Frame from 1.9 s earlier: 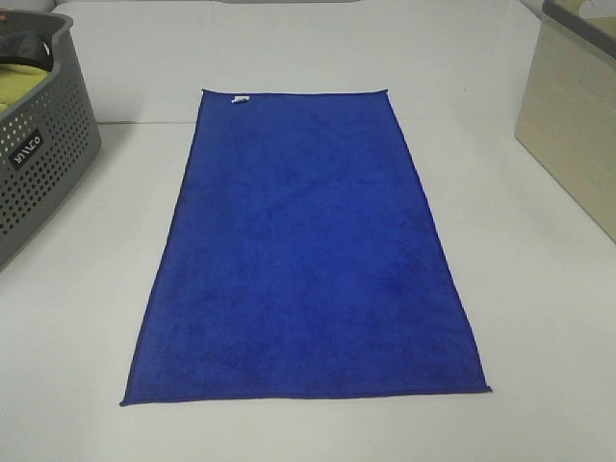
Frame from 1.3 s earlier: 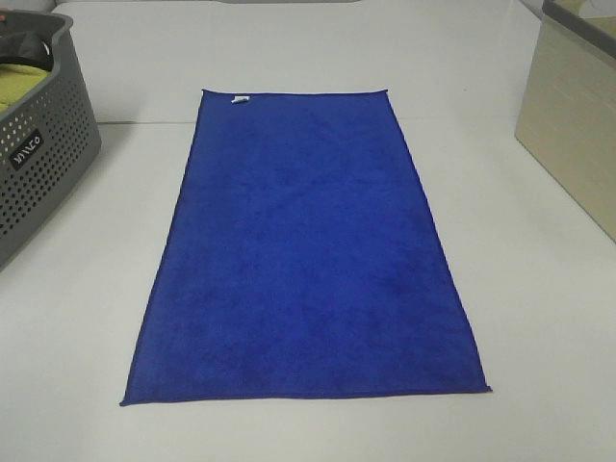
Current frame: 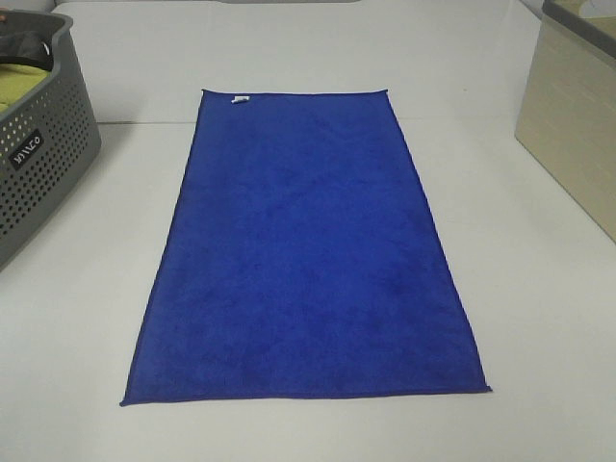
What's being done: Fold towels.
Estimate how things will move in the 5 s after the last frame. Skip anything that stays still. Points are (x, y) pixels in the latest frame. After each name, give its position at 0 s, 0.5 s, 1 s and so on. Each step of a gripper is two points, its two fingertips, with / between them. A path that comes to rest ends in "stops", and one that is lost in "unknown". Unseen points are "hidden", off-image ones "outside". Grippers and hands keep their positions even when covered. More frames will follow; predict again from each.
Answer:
left gripper: outside outside outside outside outside outside (79, 241)/(28, 273) (123, 309)/(74, 338) (143, 334)/(95, 362) (179, 343)/(130, 365) (169, 354)/(150, 365)
right gripper: outside outside outside outside outside outside (547, 259)/(606, 283) (482, 285)/(543, 309) (452, 300)/(510, 323) (422, 315)/(475, 338) (435, 335)/(454, 344)

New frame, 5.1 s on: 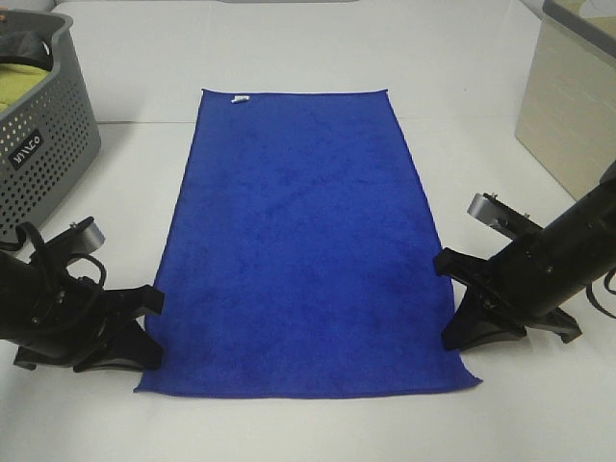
blue towel: (301, 258) (302, 277) (300, 310) (298, 242) (289, 197) (291, 175) (295, 174) (297, 182) stops
left gripper: (161, 357)/(154, 364) (142, 381)/(135, 389) (110, 446)/(104, 456) (132, 298)/(127, 307) (131, 127)/(126, 136) (169, 97)/(165, 105) (196, 100)/(186, 106) (207, 118)/(183, 123) (210, 121)/(168, 132) (191, 174)/(142, 190) (210, 197)/(161, 211)
right gripper: (444, 341)/(450, 345) (464, 375)/(471, 379) (488, 424)/(494, 431) (459, 271)/(465, 277) (432, 138)/(437, 143) (406, 103)/(410, 108) (394, 108)/(407, 114) (387, 116)/(419, 126) (389, 135)/(433, 146) (394, 157)/(442, 172) (390, 186)/(435, 202)

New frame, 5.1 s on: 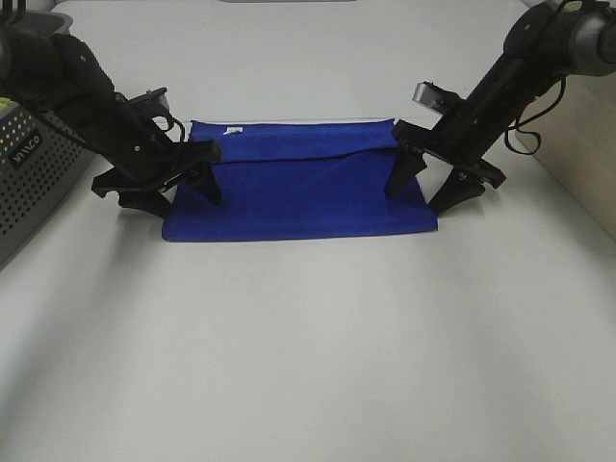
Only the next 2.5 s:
blue towel: (297, 184) (297, 184) (294, 200) (289, 231) (284, 210) (280, 190)
left gripper: (218, 199)/(169, 213) (210, 214)/(187, 214) (188, 233)/(182, 231) (158, 259)/(151, 257) (169, 209)/(162, 209) (180, 159)/(173, 161)
right gripper: (389, 194)/(432, 210) (394, 206)/(415, 204) (409, 229)/(415, 228) (425, 271)/(431, 270) (411, 230)/(418, 230) (398, 189)/(404, 190)

